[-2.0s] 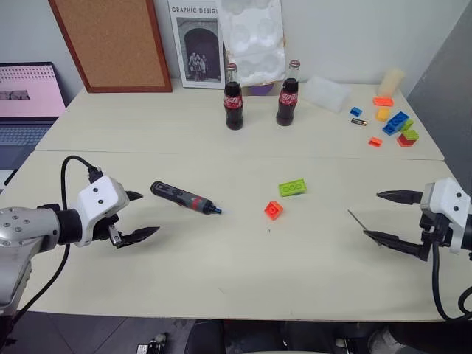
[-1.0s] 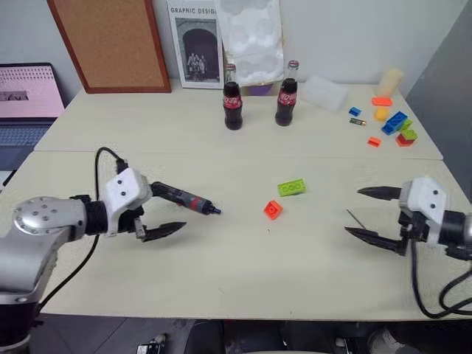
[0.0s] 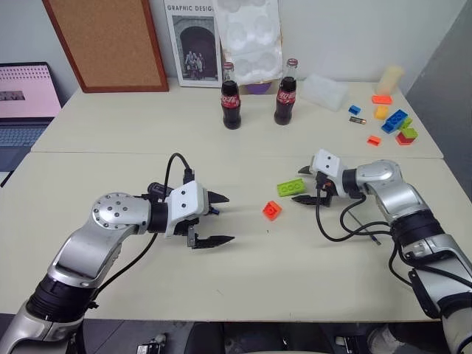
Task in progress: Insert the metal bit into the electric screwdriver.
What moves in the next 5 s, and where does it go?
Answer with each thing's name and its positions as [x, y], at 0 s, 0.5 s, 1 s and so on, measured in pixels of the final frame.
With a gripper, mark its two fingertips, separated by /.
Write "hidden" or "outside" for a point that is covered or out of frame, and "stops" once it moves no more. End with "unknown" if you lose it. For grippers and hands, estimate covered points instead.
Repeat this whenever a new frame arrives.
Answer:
green toy brick: [292, 188] [304, 186] [371, 185] [420, 185] [409, 188] [414, 192] stops
orange square toy brick: [273, 210] [273, 210] [274, 211] [270, 209] [266, 209] [269, 209] [271, 208] [337, 212] [426, 218] [430, 221] hidden
long metal bit: [364, 228] [365, 228] [366, 228] [359, 223] [356, 222] [360, 225] stops
left gripper: [229, 200]/[235, 237] [237, 201]/[242, 239] [272, 191]/[279, 230] [310, 182]/[315, 224] [270, 180]/[276, 217] [232, 200]/[234, 238] [228, 205]/[227, 244] [263, 200]/[262, 240] [306, 198]/[304, 240] [319, 198]/[316, 242] [261, 179]/[258, 217]
right gripper: [297, 172]/[291, 198] [307, 179]/[301, 193] [373, 180]/[364, 193] [414, 179]/[404, 193] [409, 166]/[377, 182] [309, 188]/[285, 207] [278, 201]/[262, 214] [338, 206]/[325, 220] [421, 211]/[410, 225] [429, 209]/[411, 220] [379, 193]/[351, 217]

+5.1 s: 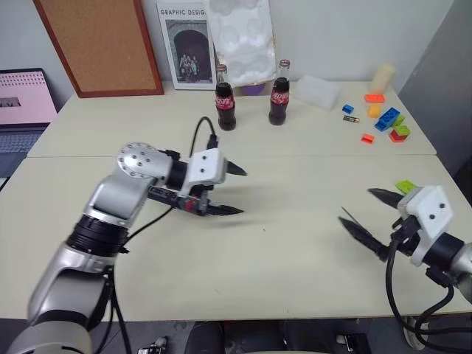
green toy brick: [412, 191] [420, 195] [420, 195] [421, 196] [424, 198] [420, 195] [420, 195] [420, 195] [420, 195] hidden [420, 195]
dark electric screwdriver: [179, 199] [184, 198] [185, 198] [195, 195] [218, 188] [258, 174] [267, 179] [258, 184] [265, 180] [288, 172] [287, 180]
left gripper: [247, 174]/[244, 211] [207, 182]/[194, 214] [211, 191]/[199, 219] [219, 190]/[213, 212] [241, 178]/[242, 192] [277, 153]/[283, 168] [276, 153]/[288, 162] [260, 158]/[274, 169] [266, 155]/[281, 166] [290, 147]/[306, 159] [290, 155]/[305, 167]
right gripper: [367, 190]/[338, 217] [316, 211]/[299, 248] [307, 222]/[290, 258] [310, 221]/[293, 257] [319, 215]/[301, 251] [330, 197]/[310, 234] [327, 175]/[305, 210] [321, 176]/[301, 213] [337, 177]/[317, 210] [382, 187]/[359, 210] [379, 213]/[362, 230]

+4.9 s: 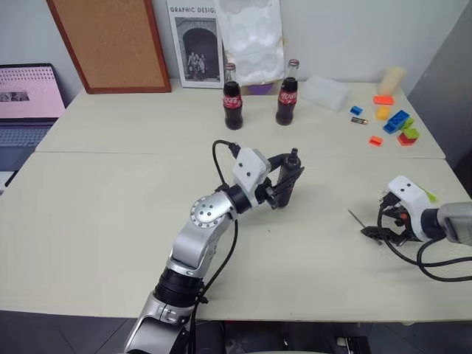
dark electric screwdriver: [287, 180] [287, 179] [287, 179] [285, 180] [280, 179] [278, 183] stops
long metal bit: [365, 227] [370, 224] [366, 216] [345, 173] [322, 133] [304, 118] [293, 114] [290, 129] [289, 131] [291, 135] [292, 138]
left gripper: [290, 156]/[305, 167] [290, 155]/[305, 167] [290, 155]/[306, 167] [288, 155]/[303, 167] [282, 154]/[297, 165] [280, 159]/[294, 170] [278, 161]/[294, 173] stops
right gripper: [381, 212]/[361, 231] [373, 218]/[366, 225] [366, 214]/[363, 217] [345, 173]/[342, 176] [321, 134]/[318, 137] [304, 119]/[301, 123] [293, 116]/[290, 119] [290, 131]/[286, 134] [289, 132]/[285, 136] [290, 139]/[286, 142] [297, 141]/[289, 149]

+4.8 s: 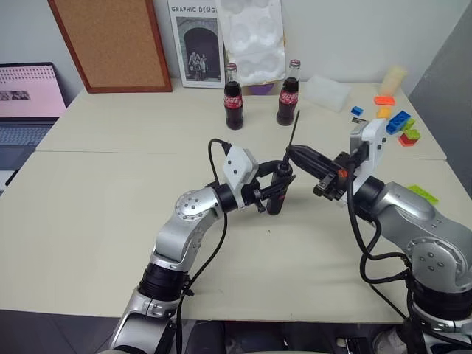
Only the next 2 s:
dark electric screwdriver: [279, 186] [279, 184] [258, 169] [237, 170] [239, 178]
long metal bit: [291, 139] [293, 136] [281, 135] [278, 171] [285, 192]
left gripper: [281, 162]/[296, 176] [281, 160]/[296, 174] [267, 149]/[279, 164] [251, 160]/[251, 177] [252, 166]/[245, 195]
right gripper: [290, 145]/[286, 149] [308, 136]/[294, 148] [326, 139]/[302, 162] [330, 169]/[308, 201] [327, 186]/[308, 221]

